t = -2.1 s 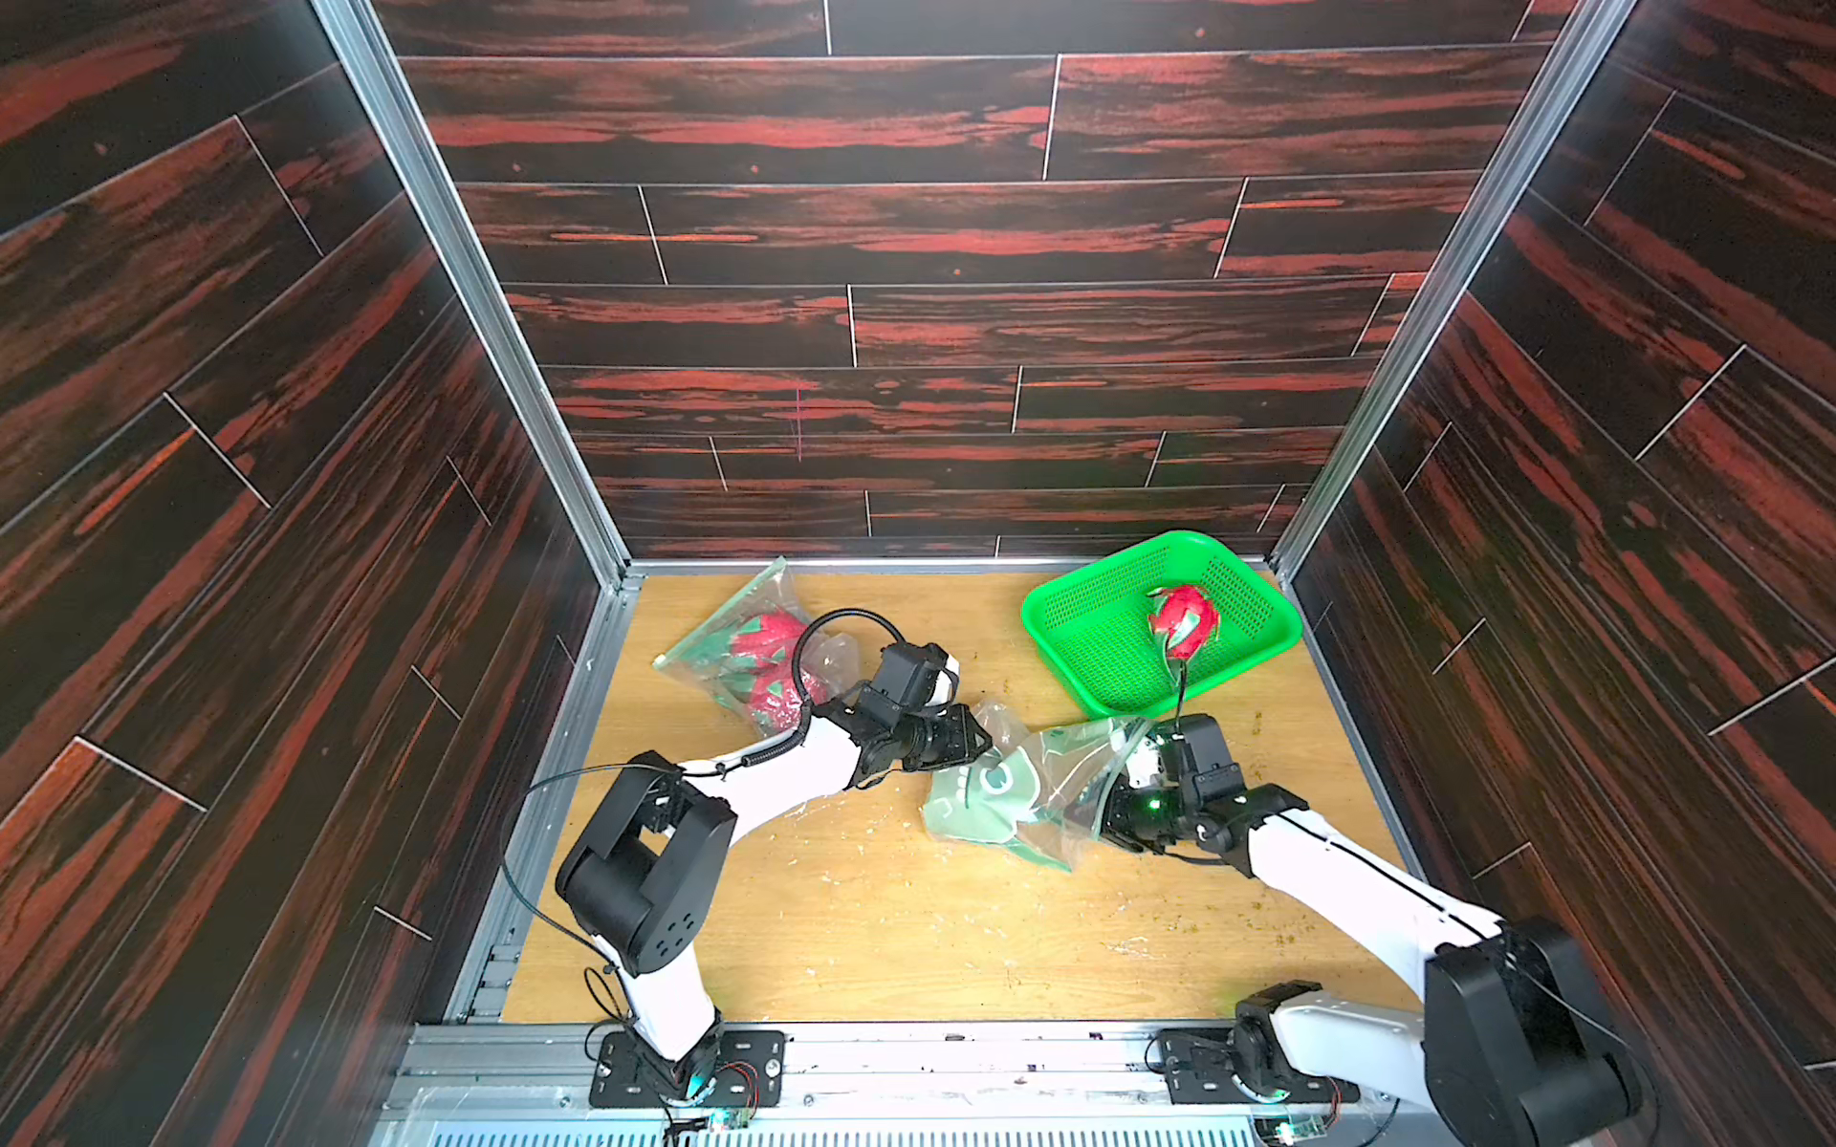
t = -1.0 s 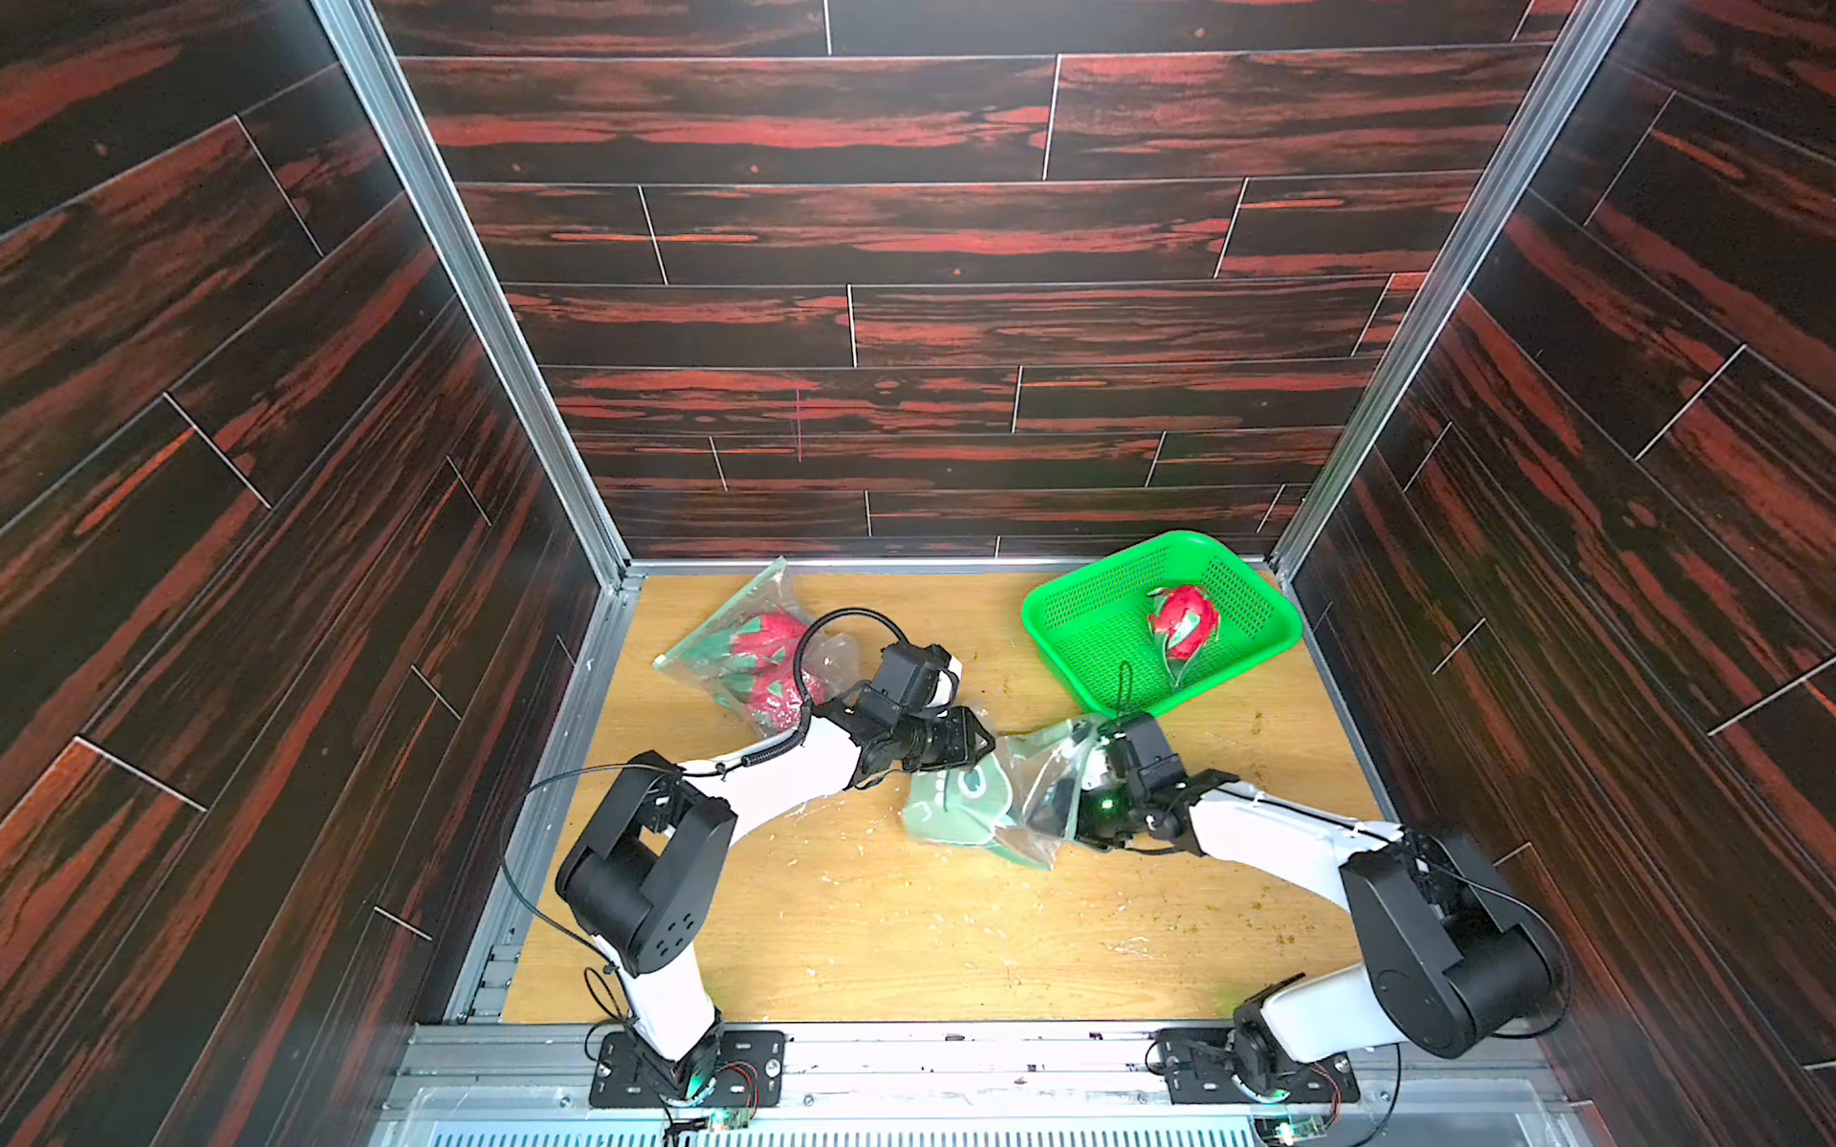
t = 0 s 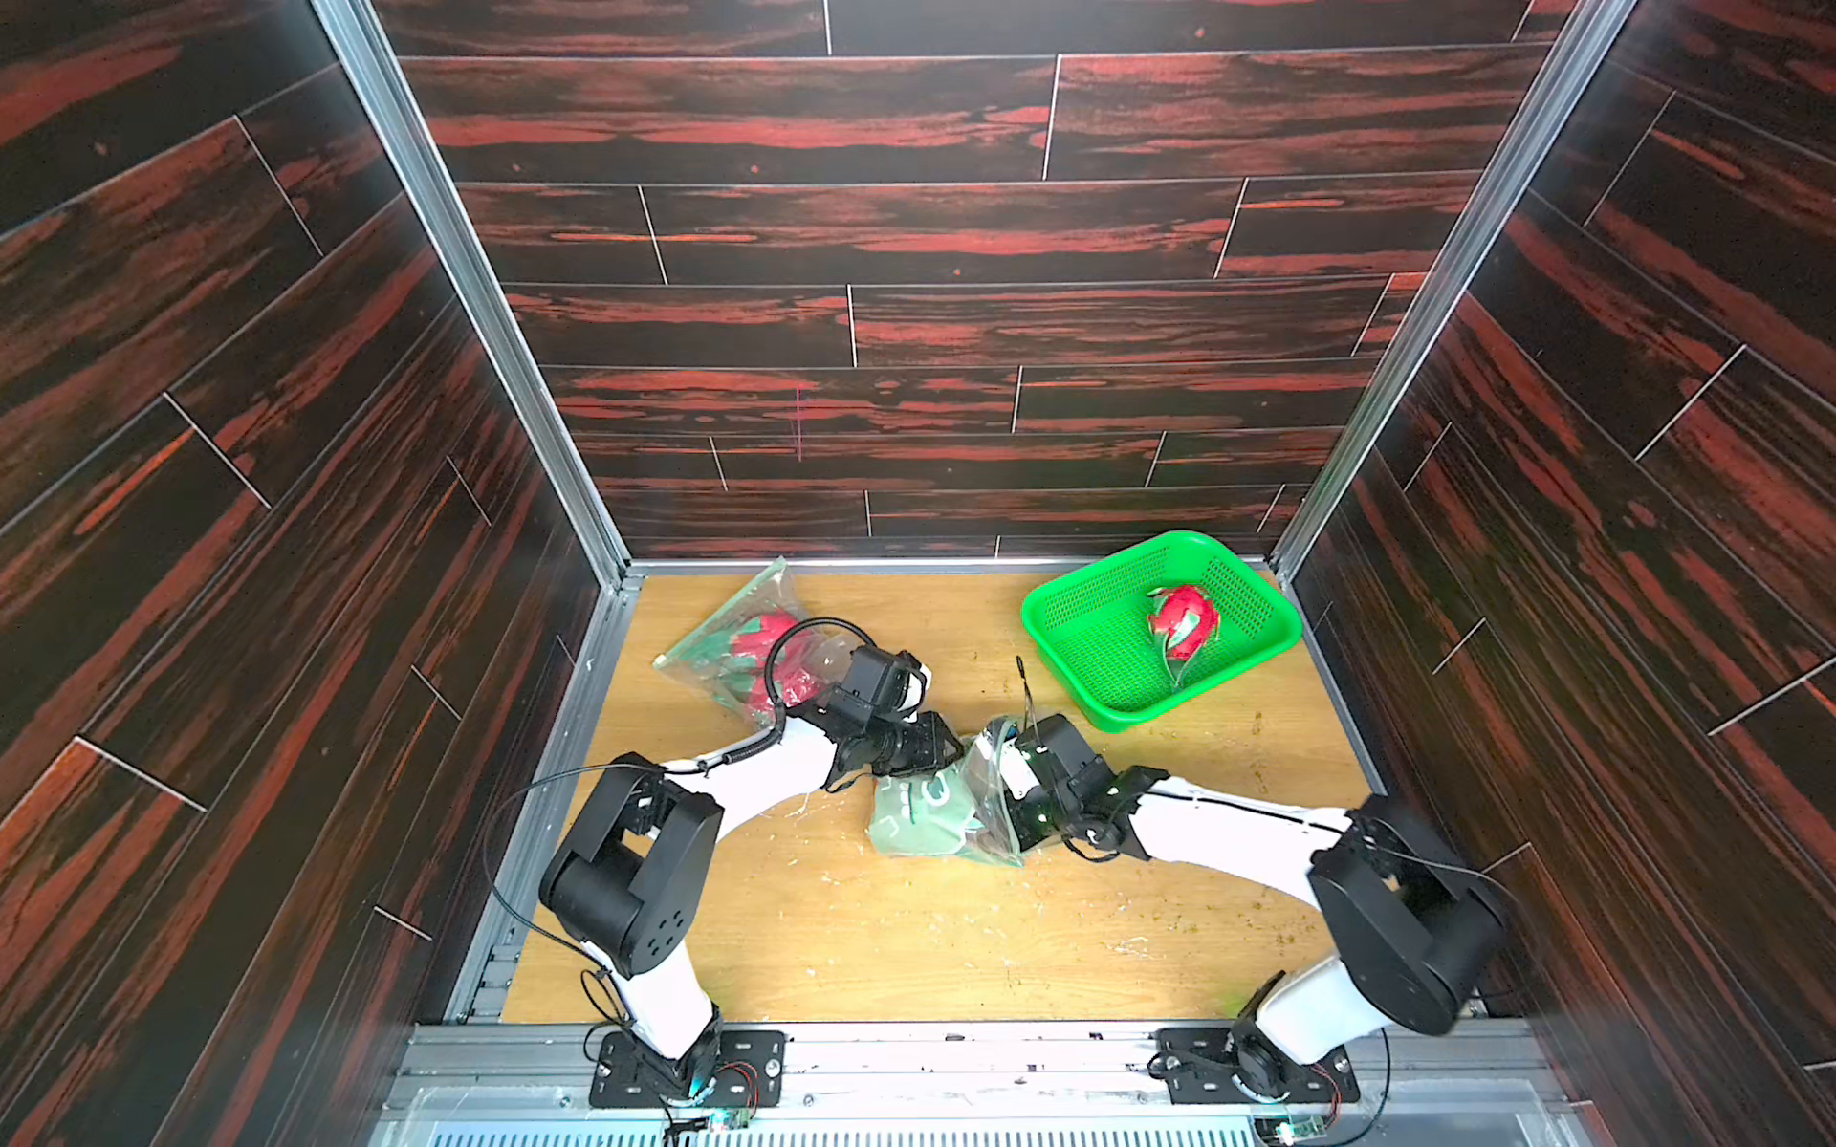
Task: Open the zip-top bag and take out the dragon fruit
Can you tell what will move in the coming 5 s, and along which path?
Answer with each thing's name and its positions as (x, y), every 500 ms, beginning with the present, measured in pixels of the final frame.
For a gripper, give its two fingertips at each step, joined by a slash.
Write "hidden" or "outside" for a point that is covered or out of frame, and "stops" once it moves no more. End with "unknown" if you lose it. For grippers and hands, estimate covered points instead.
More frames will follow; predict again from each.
clear zip-top bag with green print: (950, 803) (959, 801) (970, 792) (984, 772) (994, 755) (999, 744) (1004, 736) (1010, 732) (1015, 728) (998, 730) (982, 729)
robot's left gripper: (945, 757)/(962, 753) (943, 754)/(960, 751) (915, 761)/(943, 753) (902, 777)/(929, 760) (914, 772)/(927, 761) (919, 764)/(919, 764) (888, 767)/(893, 763) (924, 778)/(949, 766) (950, 769)/(954, 768) (902, 760)/(902, 760) (868, 777)/(868, 777)
robot's right gripper: (979, 824)/(1002, 811) (991, 815)/(993, 814) (1003, 801)/(1003, 800) (1017, 779)/(1017, 779) (1030, 761)/(1031, 761) (1038, 754)/(1039, 754) (1051, 746)/(1051, 746) (1054, 745)/(1054, 745) (1053, 742)/(1054, 742) (1065, 724)/(1065, 724) (1078, 723)/(1078, 723)

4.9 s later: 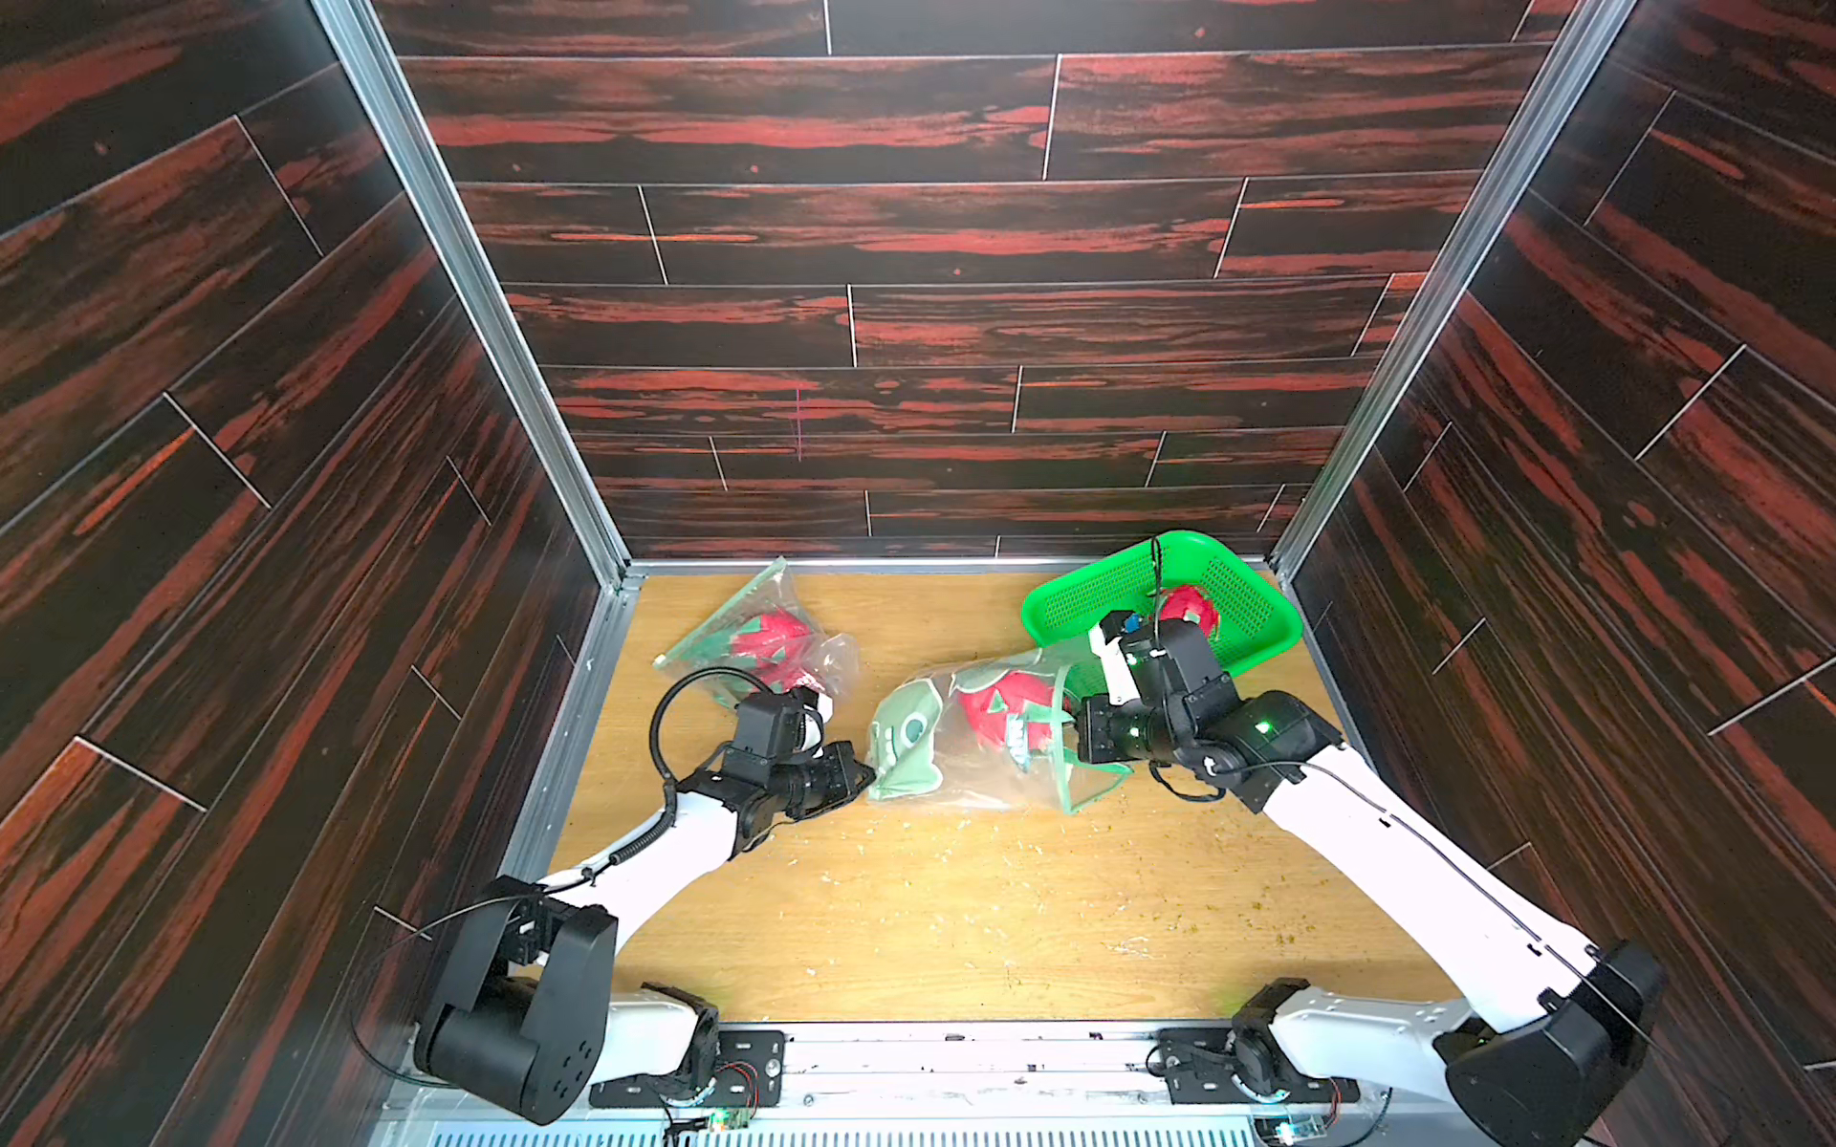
clear zip-top bag with green print: (984, 731) (975, 723) (944, 705) (950, 759) (950, 757) stops
red dragon fruit: (1007, 714) (1030, 703) (1082, 665) (1113, 602) (1134, 582) (1123, 596) (1115, 608) (1106, 627) stops
robot's left gripper: (872, 776)/(872, 776) (852, 772)/(852, 772) (834, 780)/(834, 780) (824, 779)/(824, 779) (823, 783)/(823, 783) (826, 784)/(826, 784) (832, 779)/(832, 779) (837, 777)/(837, 777) (835, 772)/(852, 764) (779, 748)/(832, 732) (692, 726)/(759, 696)
robot's right gripper: (1076, 722)/(1077, 722) (1096, 703)/(1096, 703) (1153, 662)/(1153, 662) (1182, 590)/(1182, 590) (1191, 568)/(1191, 568) (1169, 585)/(1169, 585) (1168, 590)/(1168, 590) (1156, 599)/(1169, 595) (1150, 565)/(1177, 562) (1118, 601)/(1149, 602) (1045, 651)/(1065, 654)

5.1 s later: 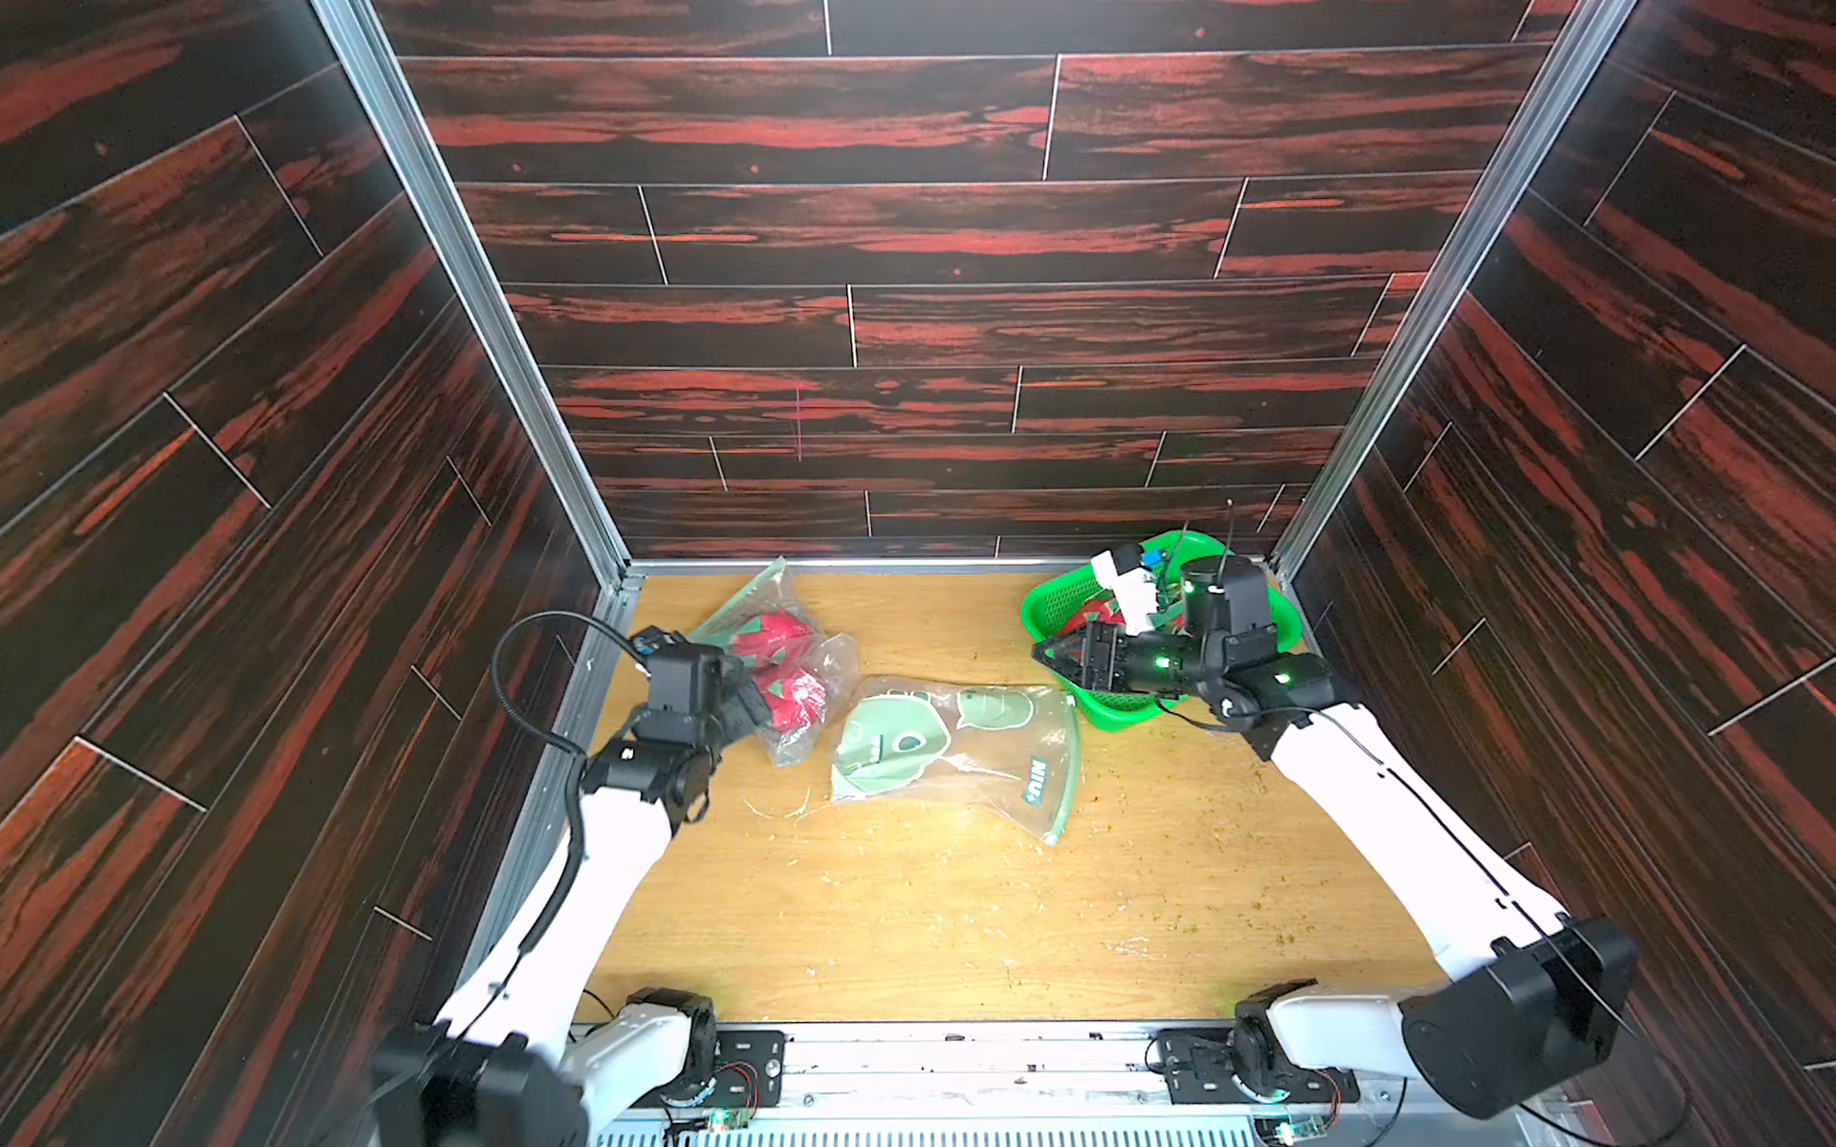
clear zip-top bag with green print: (961, 748) (961, 748) (961, 748) (961, 748) (961, 748) (961, 750) (964, 751) (980, 769) (1008, 798) stops
clear zip-top bag with green print: (763, 660) (763, 660) (763, 660) (763, 660) (765, 660) (776, 646) (783, 619) (827, 620) (872, 630) (883, 652) (894, 650)
red dragon fruit: (766, 639) (766, 639) (766, 639) (766, 639) (770, 639) (781, 645) (791, 625) (840, 637) (886, 653) (892, 681) (906, 672)
red dragon fruit: (786, 700) (786, 700) (786, 700) (786, 700) (788, 700) (789, 702) (763, 684) (792, 684) (829, 691) (835, 718) (857, 716)
robot's left gripper: (680, 723)/(743, 688) (640, 711)/(672, 666) (660, 701)/(684, 657) (668, 687)/(685, 646) (674, 663)/(680, 644) (696, 594)/(696, 594) (773, 530)/(773, 530) (826, 537)/(826, 537) (861, 535)/(861, 535) (875, 560)/(875, 560) (874, 559)/(874, 559)
robot's right gripper: (1034, 651)/(1053, 654) (1012, 648)/(1028, 652) (1003, 627)/(1019, 629) (1002, 627)/(1017, 628) (1002, 625)/(1017, 626) (1003, 625)/(1018, 626) (1012, 600)/(1024, 597) (988, 568)/(995, 551) (929, 588)/(938, 562) (915, 588)/(925, 564) (906, 588)/(906, 588)

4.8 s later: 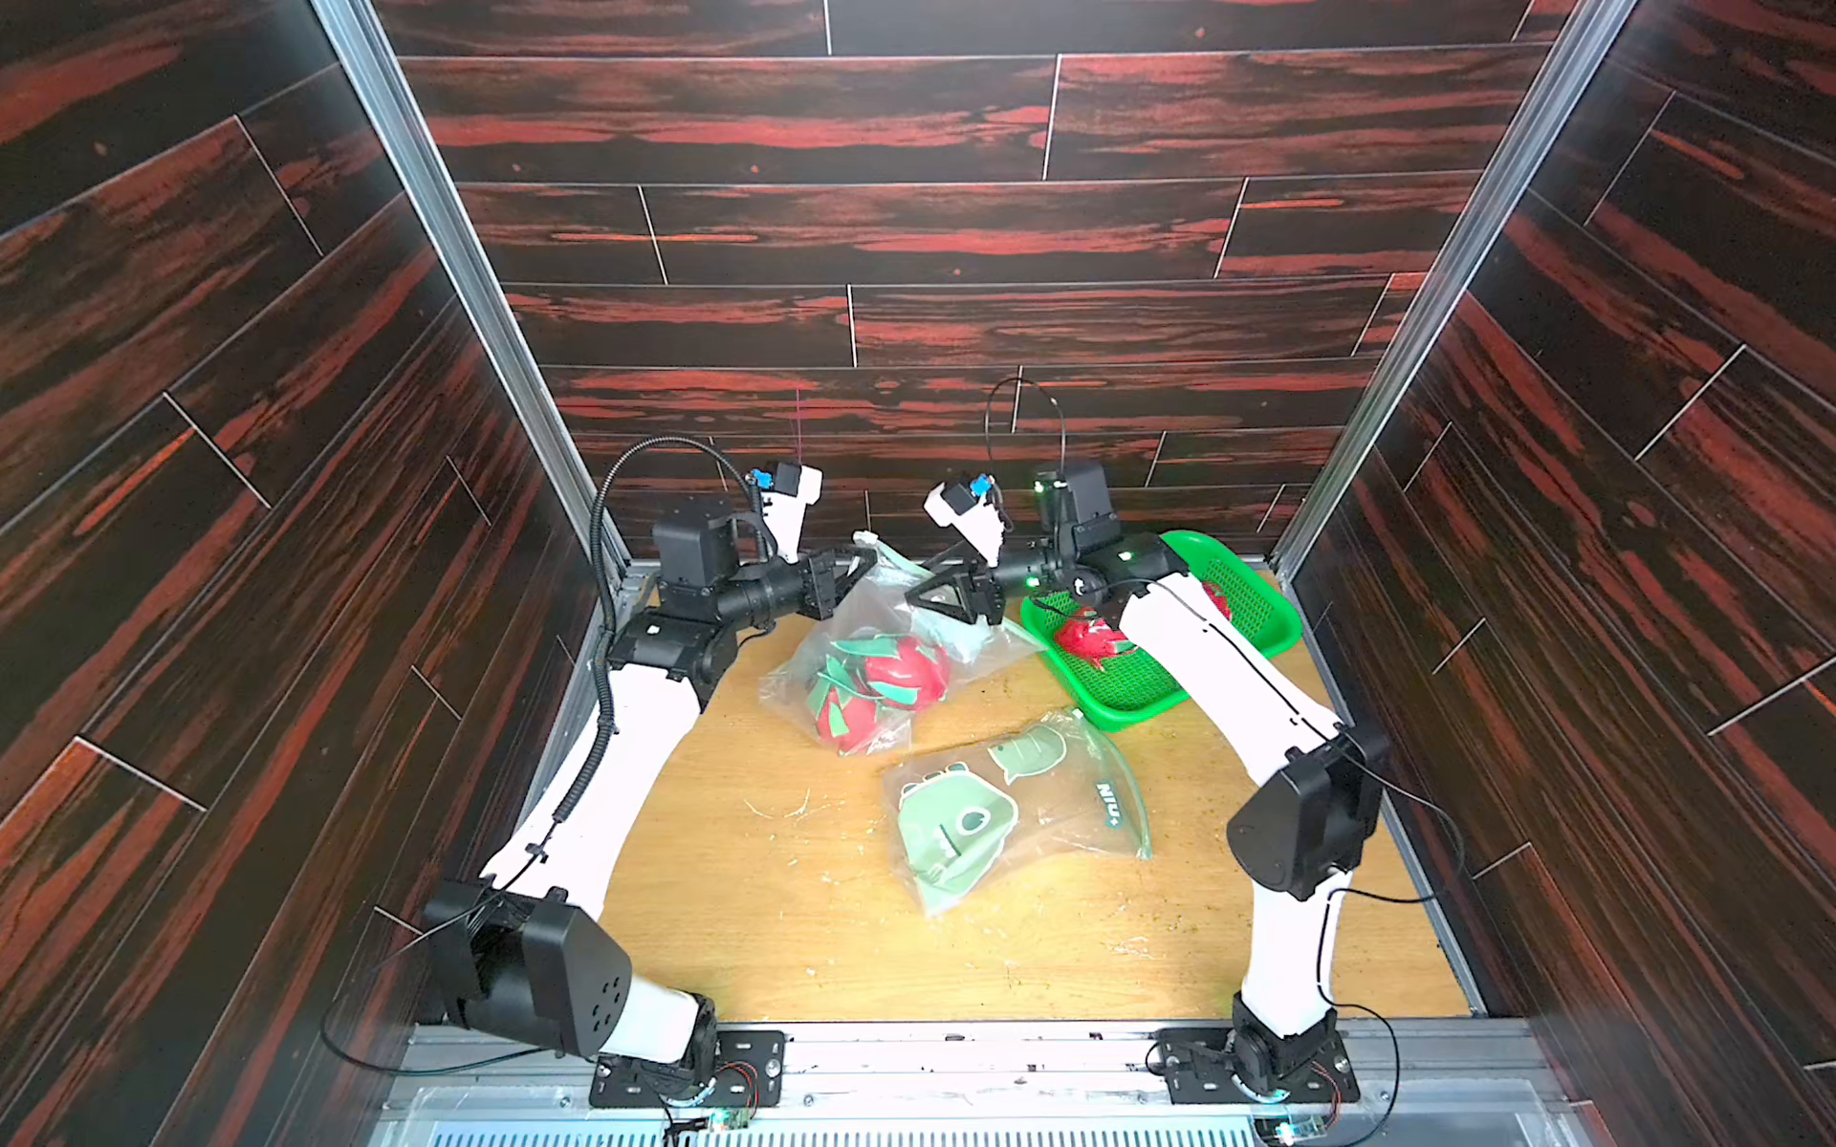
clear zip-top bag with green print: (889, 648) (901, 654) (919, 666) (930, 680) (934, 689) (935, 691) (934, 693) (934, 700) stops
red dragon fruit: (901, 674) (915, 668) (927, 691) (939, 700) (946, 701) stops
red dragon fruit: (841, 711) (881, 723) (889, 737) (902, 750) stops
robot's left gripper: (875, 555)/(875, 555) (855, 556)/(865, 559) (831, 600)/(866, 620) (834, 632)/(873, 668) (863, 620)/(886, 650) (867, 626)/(878, 645) (872, 620)/(882, 639) (881, 634)/(881, 634) stops
robot's right gripper: (907, 597)/(915, 577) (907, 588)/(907, 588) (918, 607)/(918, 607) (922, 629)/(922, 629) (923, 636)/(923, 636) (925, 637)/(925, 637) (927, 642)/(927, 642) (923, 633)/(923, 615) (909, 622)/(906, 596) (884, 638)/(882, 619) (885, 635)/(884, 622)

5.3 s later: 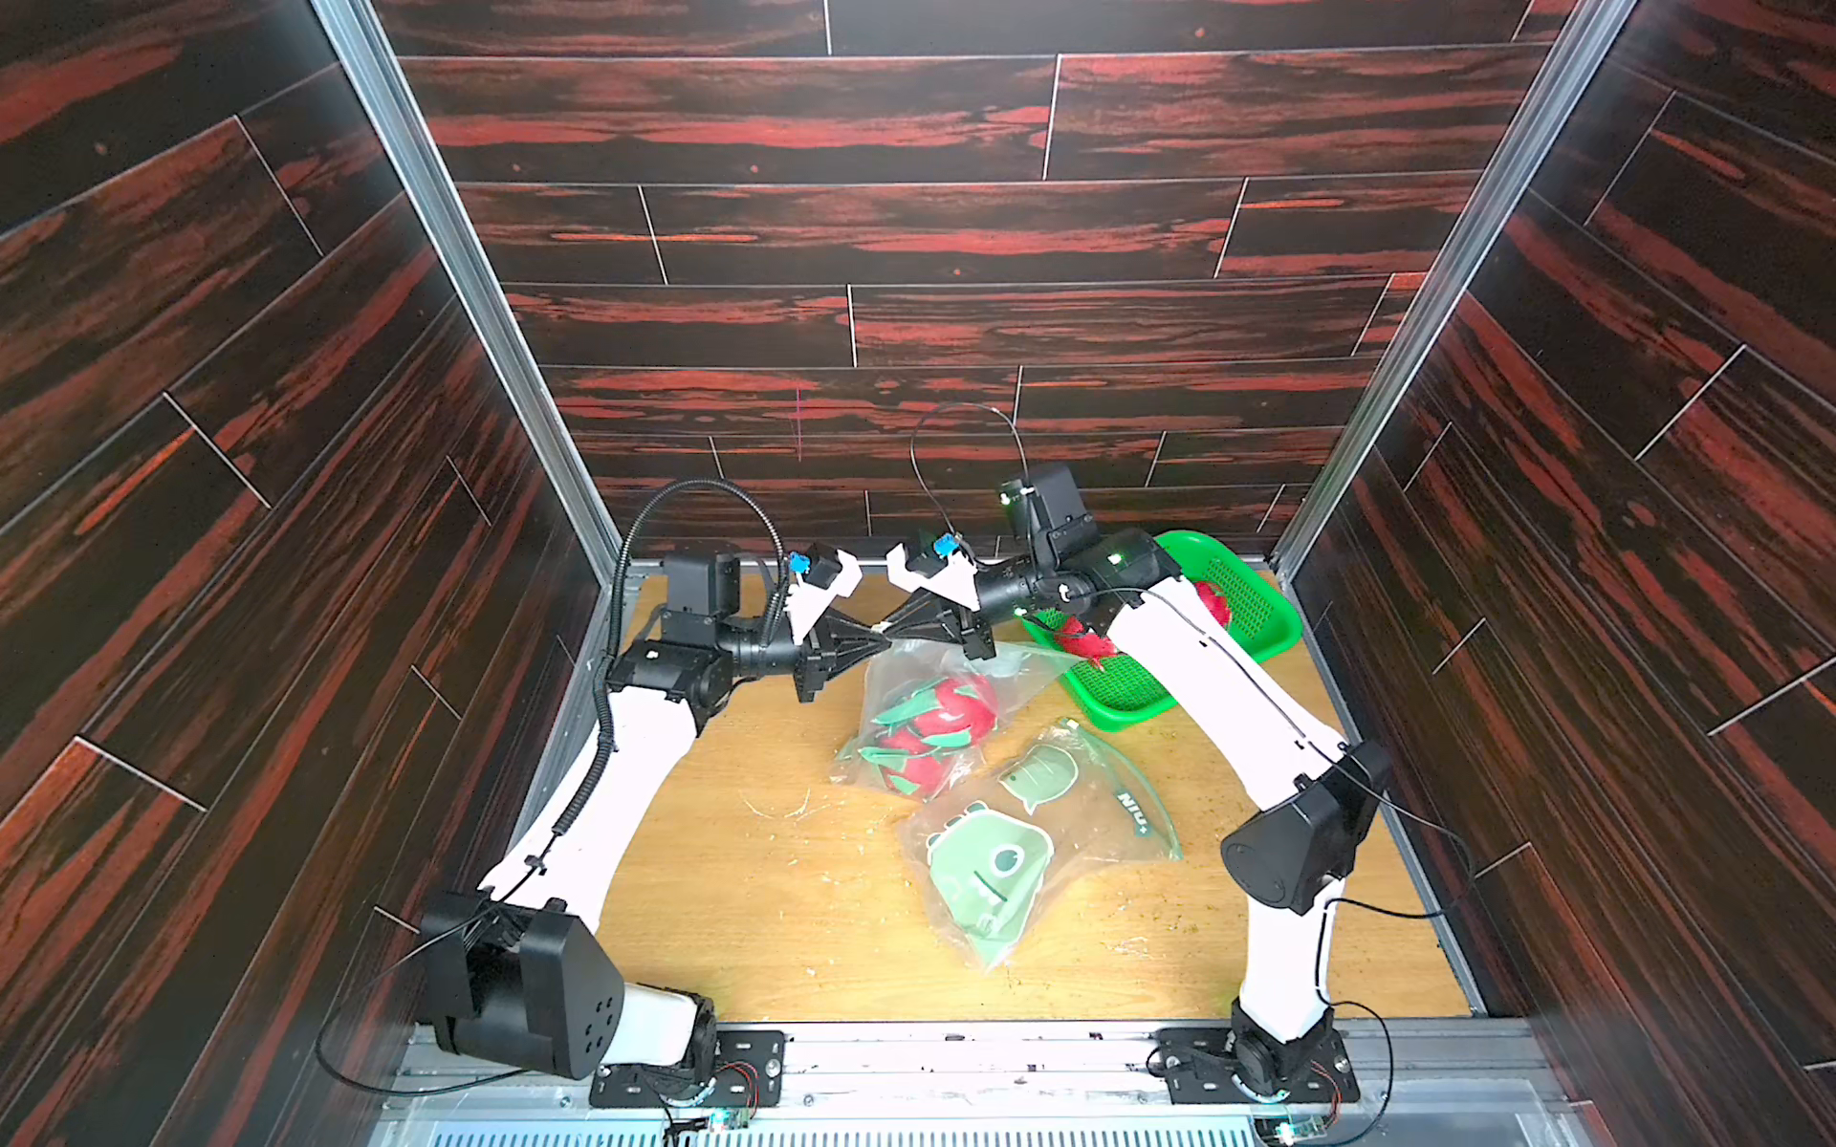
clear zip-top bag with green print: (935, 708) (928, 705) (908, 692) (898, 683) (898, 679) (902, 668) (913, 649) (889, 665) stops
red dragon fruit: (953, 711) (944, 709) (923, 701) (912, 697) (912, 696) (915, 683) (930, 664) (908, 672) stops
red dragon fruit: (907, 763) (900, 764) (878, 757) (866, 751) (866, 751) (876, 740) (910, 731) stops
robot's left gripper: (891, 641)/(891, 641) (886, 630)/(886, 630) (861, 612)/(861, 612) (834, 601)/(834, 601) (831, 602)/(831, 602) (831, 599)/(831, 599) (838, 612)/(839, 612) (827, 610)/(856, 617) (817, 566)/(862, 574) (831, 595)/(868, 604) (855, 598)/(856, 598)
robot's right gripper: (886, 632)/(886, 629) (895, 625)/(895, 622) (955, 626)/(955, 623) (1000, 621)/(1000, 618) (1026, 620)/(1027, 617) (1033, 608)/(1033, 606) (991, 552)/(992, 550) (969, 570)/(970, 568) (966, 573)/(967, 570) stops

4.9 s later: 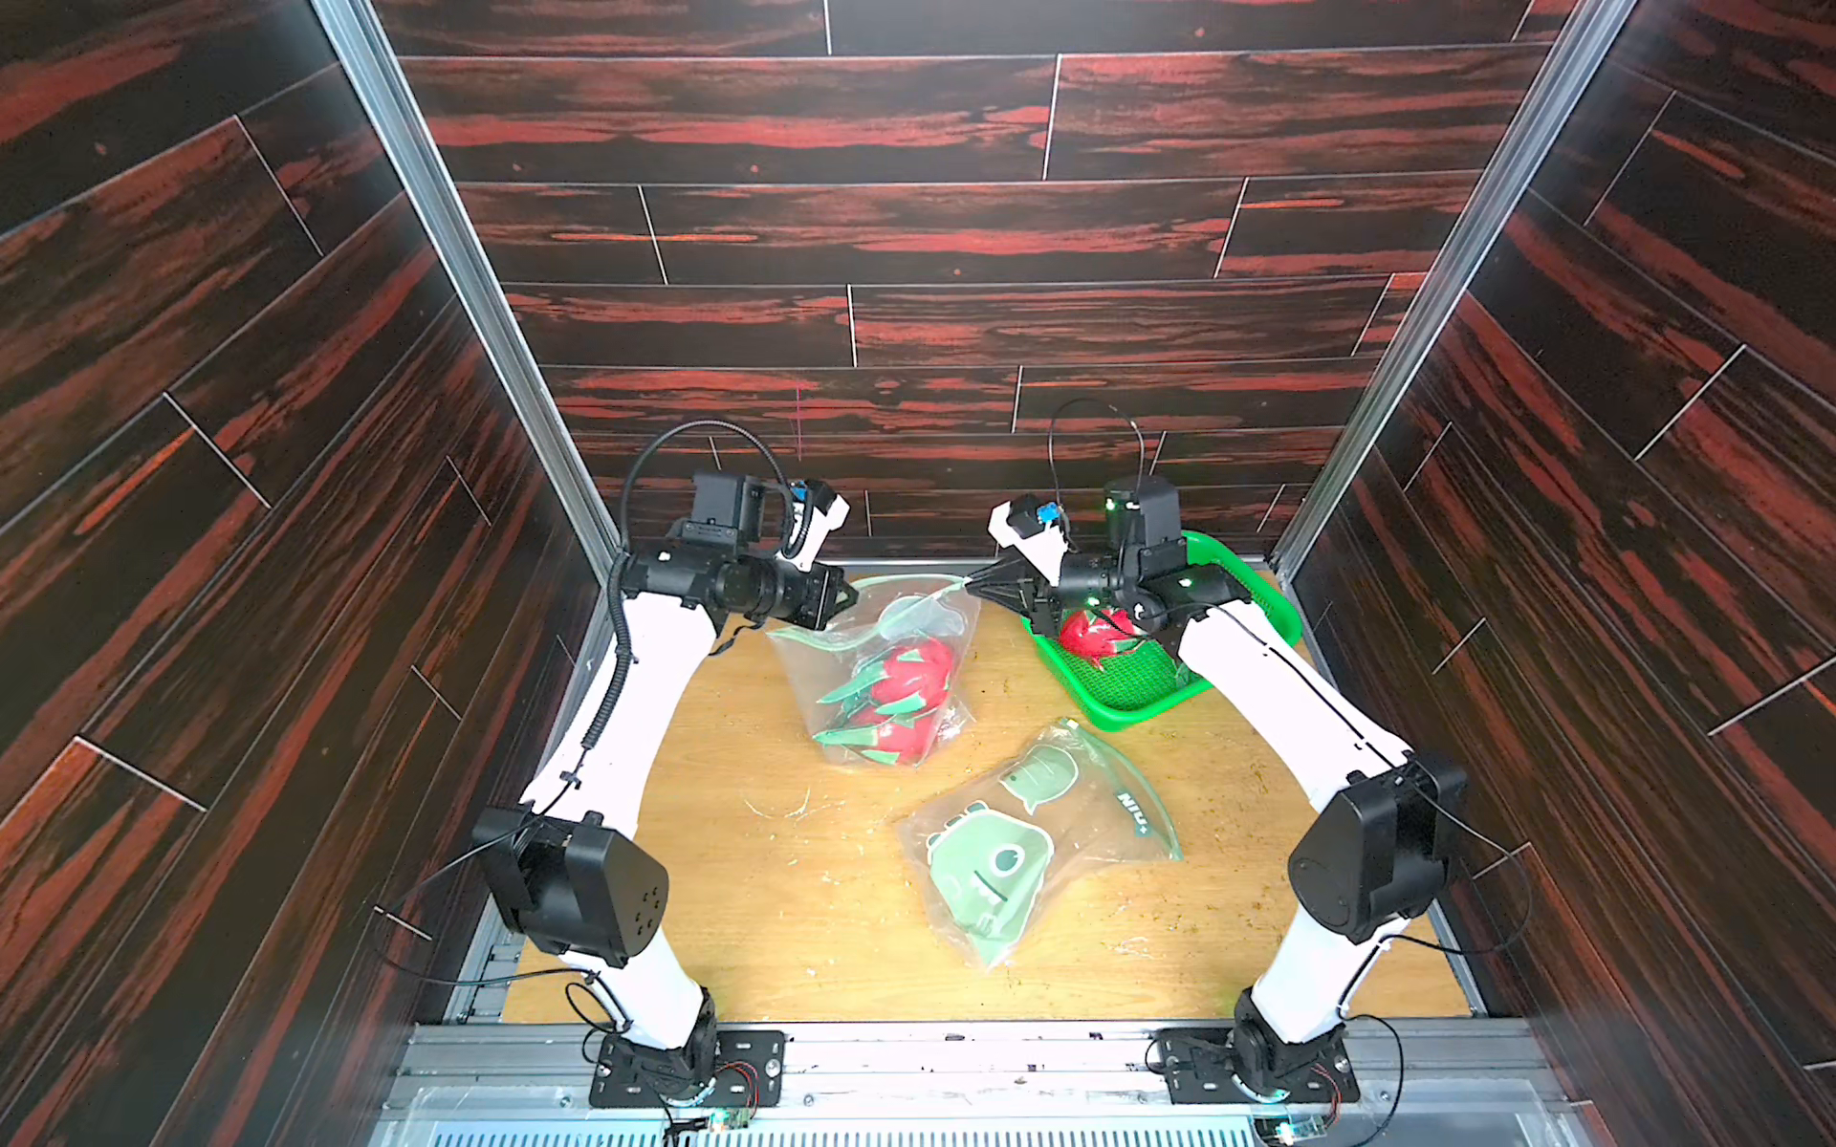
clear zip-top bag with green print: (881, 665) (884, 668) (828, 671) (821, 674) (823, 682) (832, 691) (847, 697) stops
red dragon fruit: (912, 677) (909, 674) (849, 664) (841, 662) (843, 665) (858, 674) stops
red dragon fruit: (898, 734) (895, 731) (817, 724) (806, 723) (809, 725) (826, 731) (843, 734) stops
robot's right gripper: (968, 585)/(969, 583) (966, 573)/(972, 556) (974, 540)/(981, 524) (910, 570)/(916, 565) (877, 598)/(886, 596) (847, 629)/(856, 628) (853, 650)/(865, 649) (874, 671)/(888, 669) (892, 680)/(906, 678) (865, 684)/(876, 684) (859, 687)/(872, 686)

